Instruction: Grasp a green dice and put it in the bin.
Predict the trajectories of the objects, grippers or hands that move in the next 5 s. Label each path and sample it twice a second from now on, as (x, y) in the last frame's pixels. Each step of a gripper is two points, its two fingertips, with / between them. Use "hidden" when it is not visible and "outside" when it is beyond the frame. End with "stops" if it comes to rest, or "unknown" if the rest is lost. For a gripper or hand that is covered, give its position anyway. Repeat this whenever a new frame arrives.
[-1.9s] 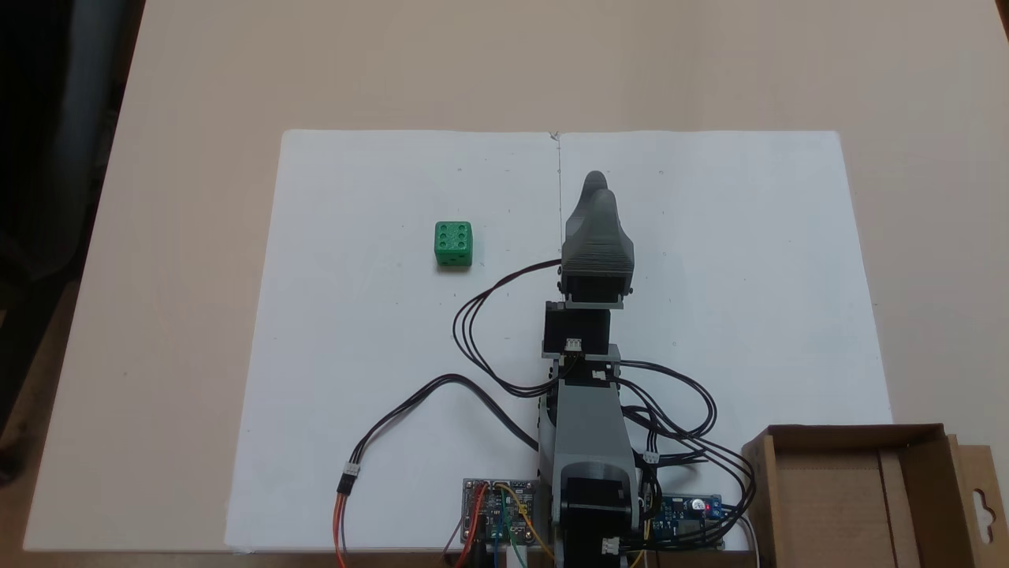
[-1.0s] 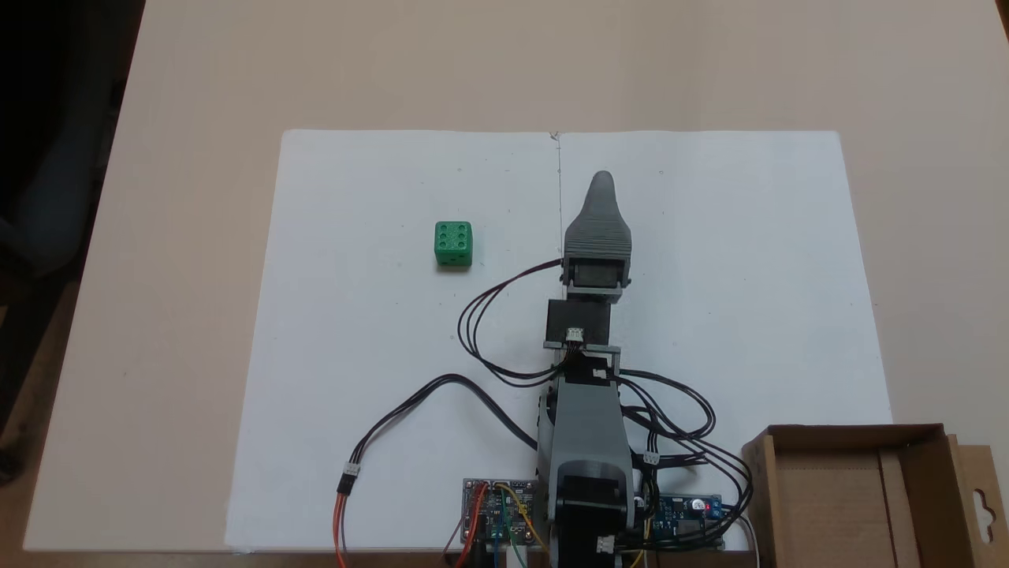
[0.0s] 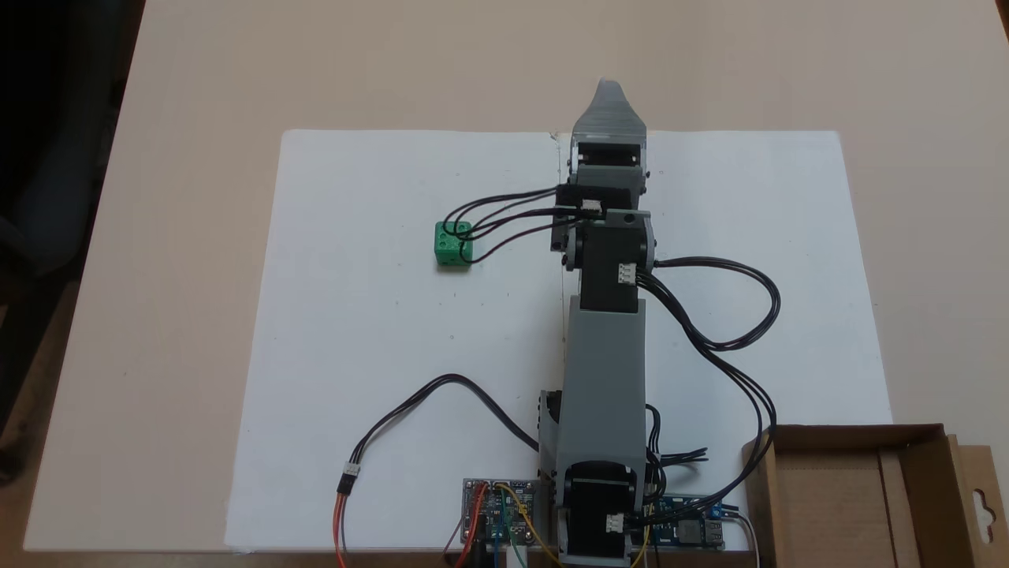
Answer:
gripper: (604, 66)/(593, 128) (544, 198)/(559, 258) (451, 192)/(498, 232) (378, 191)/(431, 215) (380, 193)/(432, 216) (377, 191)/(430, 213) (386, 202)/(436, 224) (390, 214)/(438, 235) (389, 218)/(437, 238) (398, 224)/(443, 244) (411, 234)/(445, 249)

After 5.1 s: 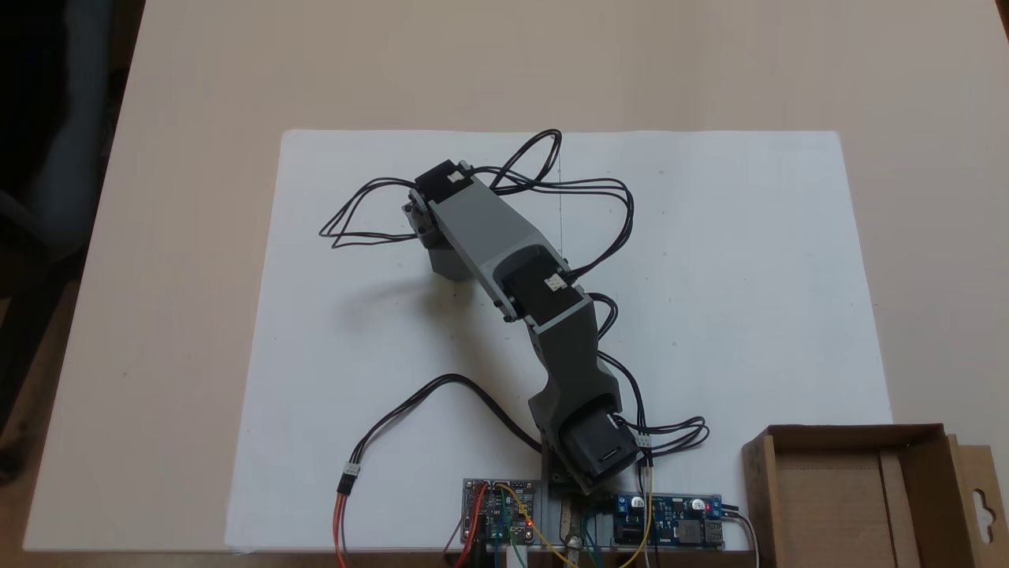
green dice: hidden hidden hidden hidden hidden hidden hidden (847, 492) (834, 510) stops
gripper: (417, 237)/(445, 249) (424, 243)/(448, 254) (403, 166)/(430, 179) (479, 124)/(501, 145) (769, 152)/(751, 180) (940, 392)/(899, 384) (930, 499)/(894, 475) (958, 530)/(902, 492) (976, 535)/(909, 490) (959, 300)/(885, 310) (735, 77)/(707, 136)

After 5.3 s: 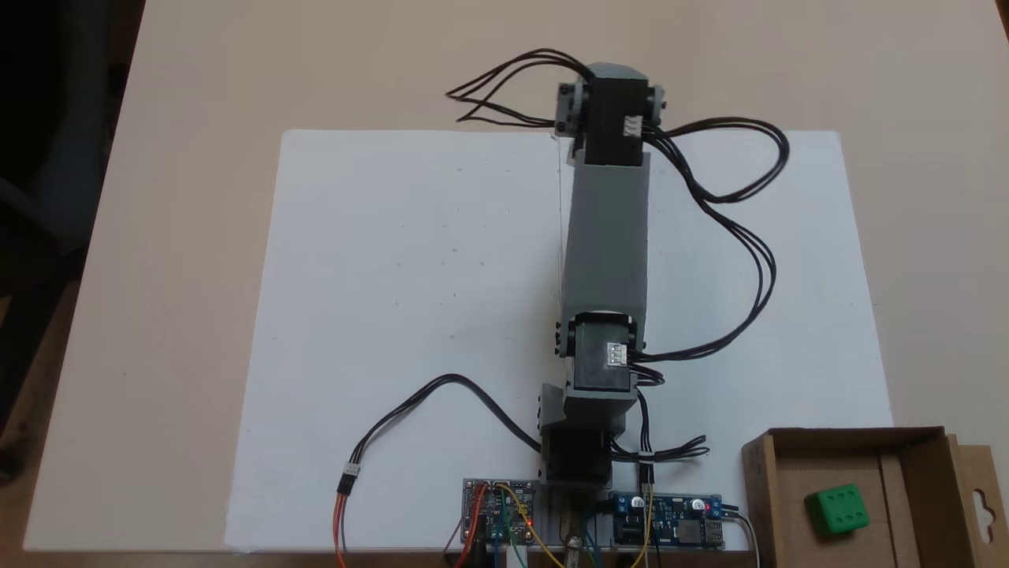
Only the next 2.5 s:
gripper: (591, 48)/(590, 112) (565, 95)/(569, 157) (581, 85)/(580, 143) (578, 127)/(576, 177) (583, 205)/(580, 250) (586, 197)/(582, 232)

